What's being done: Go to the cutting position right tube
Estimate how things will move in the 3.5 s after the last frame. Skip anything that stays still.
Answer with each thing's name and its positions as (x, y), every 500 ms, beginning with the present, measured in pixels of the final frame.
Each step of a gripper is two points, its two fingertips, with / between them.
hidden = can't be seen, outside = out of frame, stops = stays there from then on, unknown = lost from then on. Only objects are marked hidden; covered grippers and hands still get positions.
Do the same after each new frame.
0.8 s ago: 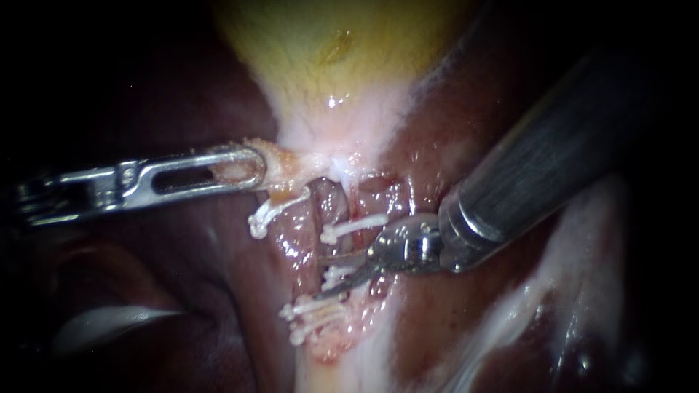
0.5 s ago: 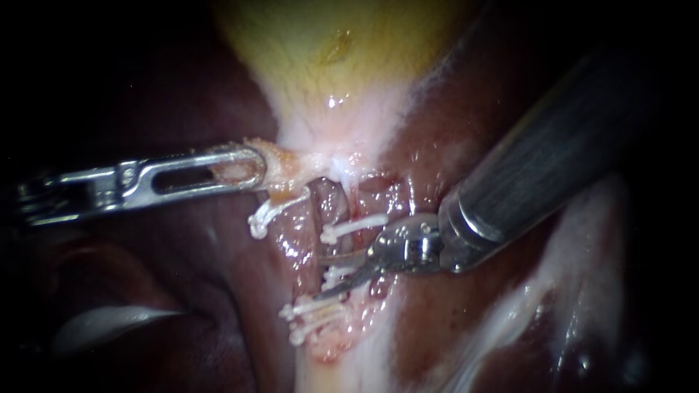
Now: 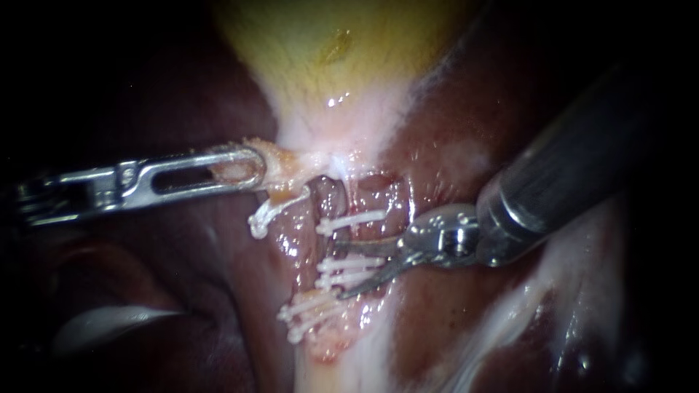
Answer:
thin pink tube with white clips: (354, 234) (353, 233) (353, 233) (352, 233) (349, 233) (341, 233) (334, 231) (332, 229)
right gripper: (331, 241)/(336, 297) (341, 235)/(336, 287) (352, 229)/(336, 277) (347, 231)/(328, 275) (334, 236)/(319, 277) (312, 236)/(309, 278) (290, 226)/(296, 268) (284, 220)/(291, 261)

